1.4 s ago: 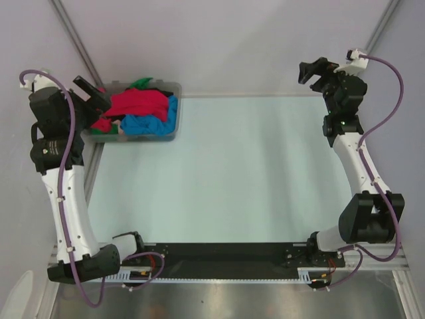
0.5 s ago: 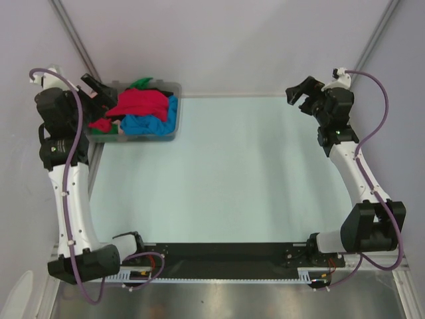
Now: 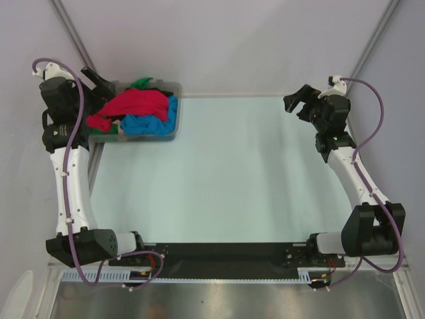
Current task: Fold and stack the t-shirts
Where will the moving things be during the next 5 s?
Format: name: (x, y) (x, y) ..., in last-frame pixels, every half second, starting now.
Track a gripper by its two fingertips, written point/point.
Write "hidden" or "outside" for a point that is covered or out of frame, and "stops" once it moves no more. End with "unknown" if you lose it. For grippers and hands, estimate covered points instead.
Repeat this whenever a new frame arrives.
robot's left gripper: (93, 100)/(112, 84) (98, 103)/(114, 87) (116, 116)/(125, 100) (115, 112)/(124, 96) (115, 111)/(123, 95) (113, 119)/(122, 102) (113, 116)/(123, 98) (116, 118)/(128, 101) (127, 111)/(144, 97) (117, 118)/(129, 102) (116, 124)/(128, 106)
robot's right gripper: (285, 98)/(304, 105) (284, 99)/(302, 107) (279, 97)/(297, 105) (281, 92)/(300, 99) (282, 93)/(302, 100) (290, 79)/(312, 85) (287, 85)/(307, 92) (284, 89)/(302, 99) (282, 90)/(299, 100) (277, 91)/(295, 99) (267, 81)/(286, 90)

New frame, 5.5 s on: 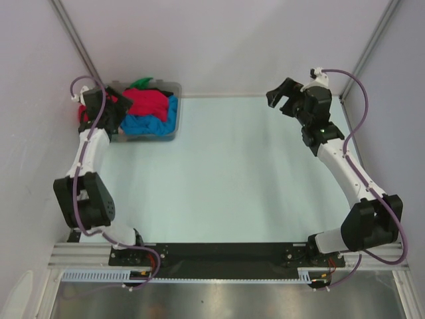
red t-shirt: (127, 106) (127, 106) (127, 106) (127, 101) (109, 62) (110, 62) (135, 70) (196, 123) (227, 175) (230, 176) (237, 160)
robot's left gripper: (121, 119)/(132, 101) (119, 113)/(127, 96) (120, 102)/(120, 101) (108, 84)/(108, 84) (87, 13)/(87, 13) (91, 3)/(91, 3) (132, 23)/(132, 23) (203, 70)/(203, 70) (235, 156)/(235, 156) (241, 153)/(241, 153) (247, 120)/(258, 122)
robot's right gripper: (268, 94)/(287, 101) (271, 96)/(291, 102) (275, 95)/(296, 102) (272, 97)/(293, 104) (275, 98)/(296, 104) (275, 103)/(297, 109) (280, 103)/(301, 111) (298, 103)/(319, 114) (297, 115)/(318, 125) (294, 121)/(315, 131) (291, 127)/(312, 135)

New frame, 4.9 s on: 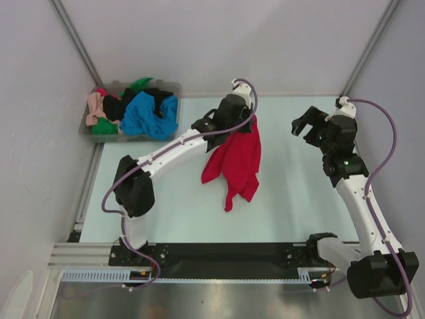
robot's left gripper: (253, 122)/(253, 122) (232, 129)/(255, 134) (210, 138)/(231, 136) (159, 155)/(178, 144) (154, 174)/(171, 161) (156, 177)/(173, 164) (163, 176)/(180, 164) (166, 175)/(184, 165) (163, 175)/(181, 164) (195, 156)/(211, 150) (223, 150)/(236, 142)
robot's right gripper: (294, 122)/(315, 131) (285, 130)/(305, 137) (261, 139)/(281, 138) (216, 159)/(234, 151) (221, 170)/(230, 166) (227, 164)/(232, 161) (231, 160)/(231, 160) (214, 162)/(227, 155) (230, 160)/(230, 160) (242, 139)/(242, 139) (251, 152)/(251, 152)

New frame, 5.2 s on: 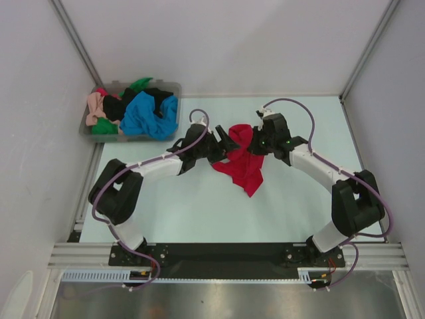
red t-shirt: (242, 158) (242, 158) (240, 157) (230, 155) (220, 153) (214, 149) (201, 132) (215, 161) (227, 151) (238, 142) (240, 167)
robot's left gripper: (227, 156)/(239, 147) (226, 160)/(236, 149) (232, 142)/(232, 142) (180, 91)/(180, 91) (103, 71)/(103, 71) (162, 100)/(162, 100) (97, 82)/(97, 82) (144, 59)/(144, 59) (180, 33)/(180, 33) (200, 171)/(200, 171) (186, 150)/(209, 155)
robot's right gripper: (249, 149)/(249, 149) (247, 148)/(247, 148) (253, 150)/(253, 150) (257, 119)/(257, 119) (291, 91)/(291, 91) (290, 127)/(290, 127) (321, 110)/(321, 110) (311, 115)/(311, 115) (312, 75)/(312, 75) (296, 165)/(296, 165) (290, 145)/(312, 154)

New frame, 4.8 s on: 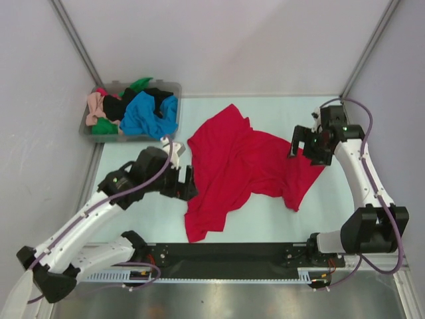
red t-shirt: (240, 167) (240, 167) (241, 169) (238, 182) (235, 189) stops
robot's left gripper: (176, 187)/(197, 193) (226, 103)/(245, 105) (218, 138)/(231, 139) (205, 185)/(218, 187) (195, 149)/(211, 148) (191, 151)/(203, 152) (193, 154)/(202, 154) (193, 152)/(199, 152) (197, 152)/(197, 152) stops
robot's right gripper: (288, 158)/(310, 164) (293, 161)/(311, 173) (296, 155)/(313, 167) (298, 155)/(315, 168) (296, 160)/(314, 173) (295, 162)/(313, 174) (295, 160)/(313, 171) (295, 159)/(313, 170) (294, 155)/(312, 166) (297, 152)/(311, 159) (299, 149)/(306, 152)

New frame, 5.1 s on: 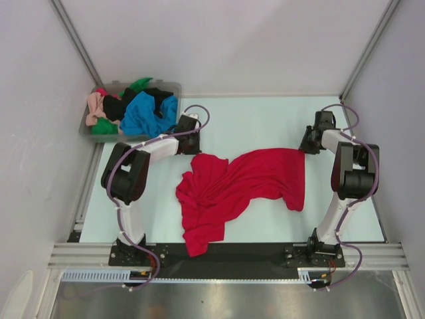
red t-shirt: (234, 189) (234, 187) (236, 177) (230, 167) (230, 138) (212, 97) (183, 150) (220, 170) (245, 167) (252, 155) (237, 124)
robot's left gripper: (198, 152)/(198, 152) (196, 149)/(196, 149) (187, 122)/(187, 122) (176, 97)/(176, 97) (171, 69)/(171, 69) (118, 28)/(118, 28) outside (108, 42)/(108, 42) (201, 101)/(201, 101) (203, 75)/(203, 75) (161, 37)/(161, 37)
robot's right gripper: (300, 150)/(304, 152) (302, 147)/(302, 147) (303, 116)/(303, 116) (307, 107)/(307, 107) (314, 94)/(314, 94) (350, 54)/(350, 54) (388, 66)/(388, 66) (356, 89)/(356, 89) (317, 143)/(317, 143) (320, 106)/(320, 106) (360, 69)/(360, 69)

